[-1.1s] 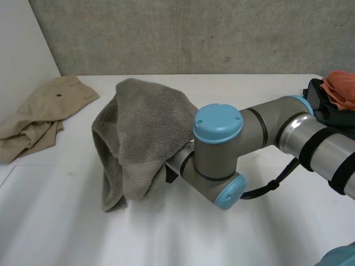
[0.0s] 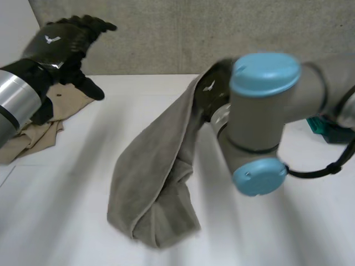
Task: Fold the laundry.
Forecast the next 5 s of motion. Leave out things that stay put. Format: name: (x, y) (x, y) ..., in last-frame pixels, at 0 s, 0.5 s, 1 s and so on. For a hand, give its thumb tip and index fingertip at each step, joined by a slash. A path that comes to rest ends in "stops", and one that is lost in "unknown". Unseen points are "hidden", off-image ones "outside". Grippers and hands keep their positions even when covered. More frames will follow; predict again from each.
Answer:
gray towel: (162, 167) (190, 168) (185, 175) (179, 179) (189, 161) (203, 139) (217, 116) (194, 130) (175, 140) (173, 137) (183, 125)
left robot hand: (101, 96)/(115, 28) (90, 161)/(108, 102) (112, 189)/(129, 136) (121, 189)/(133, 155) (131, 188)/(142, 157) (143, 187)/(151, 156) (154, 185)/(160, 154) (133, 159)/(141, 128) (111, 143)/(120, 110) (91, 162)/(103, 127) (107, 165)/(120, 134)
right robot hand: (203, 106)/(199, 93) (250, 130)/(232, 118) (264, 139)/(243, 115) (244, 154)/(216, 130) (241, 112)/(218, 95) (243, 56)/(227, 47) (245, 0)/(236, 0) (254, 78)/(243, 64) (260, 146)/(245, 121) (256, 146)/(241, 129) (263, 61)/(261, 53)

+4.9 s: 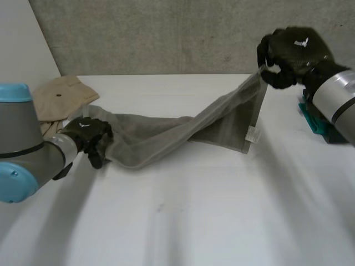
gray towel: (179, 129) (191, 114) (197, 108) (206, 120) (197, 172) (197, 172) (197, 172) (197, 172) (197, 172) (185, 166) (156, 153)
left robot hand: (98, 166)/(111, 136) (125, 166)/(137, 126) (117, 161)/(127, 127) (100, 146)/(102, 138) (90, 156)/(95, 138) (99, 182)/(108, 152) (98, 166)/(102, 144) (98, 163)/(100, 136) (102, 157)/(104, 137) (89, 127)/(94, 115) (65, 88)/(77, 67)
right robot hand: (263, 74)/(261, 66) (252, 26)/(251, 17) (235, 11)/(236, 2) outside (268, 76)/(262, 59) (249, 146)/(236, 118) (249, 150)/(237, 121) (250, 152)/(237, 123) (252, 150)/(239, 119) (234, 146)/(223, 116) (185, 149)/(175, 123)

